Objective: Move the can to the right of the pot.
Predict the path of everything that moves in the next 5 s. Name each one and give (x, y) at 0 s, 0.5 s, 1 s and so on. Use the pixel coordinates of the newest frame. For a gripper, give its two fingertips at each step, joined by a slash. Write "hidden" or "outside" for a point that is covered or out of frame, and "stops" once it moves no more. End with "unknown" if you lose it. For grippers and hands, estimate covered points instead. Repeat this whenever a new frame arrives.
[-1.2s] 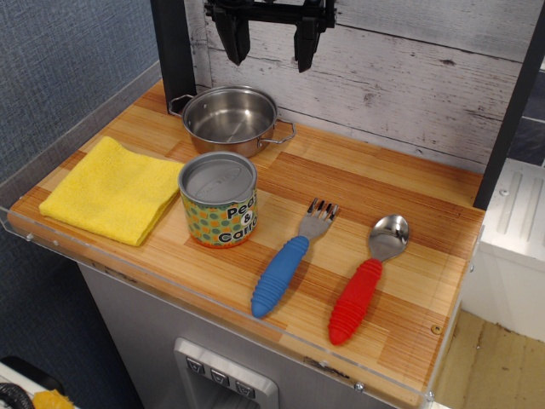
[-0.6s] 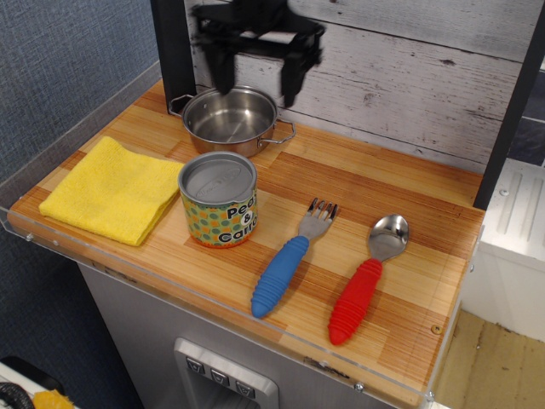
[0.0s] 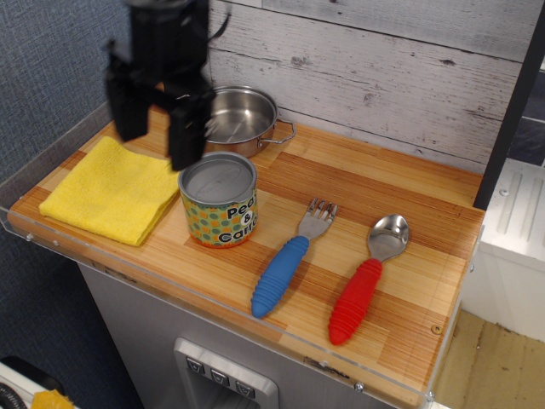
peas and carrots can: (219, 200) (220, 199) (223, 194) (236, 183) (256, 170) (275, 164) (292, 161) (312, 155) (343, 148) (362, 144) (364, 144)
black robot gripper: (130, 140)/(181, 170) (110, 179)/(149, 218) (149, 176)/(185, 215) (179, 169)/(214, 207) (202, 156)/(237, 192) (222, 147)/(255, 183) (240, 144)/(273, 180) (260, 139)/(294, 175) (291, 136)/(324, 171) (308, 136)/(341, 171) (264, 105)/(310, 136)

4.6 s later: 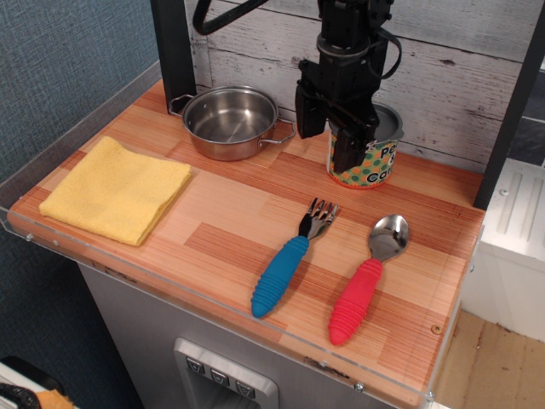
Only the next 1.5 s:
black robot gripper: (309, 136)/(342, 172) (252, 97)/(302, 127) (179, 75)/(240, 92) (121, 74)/(189, 76)

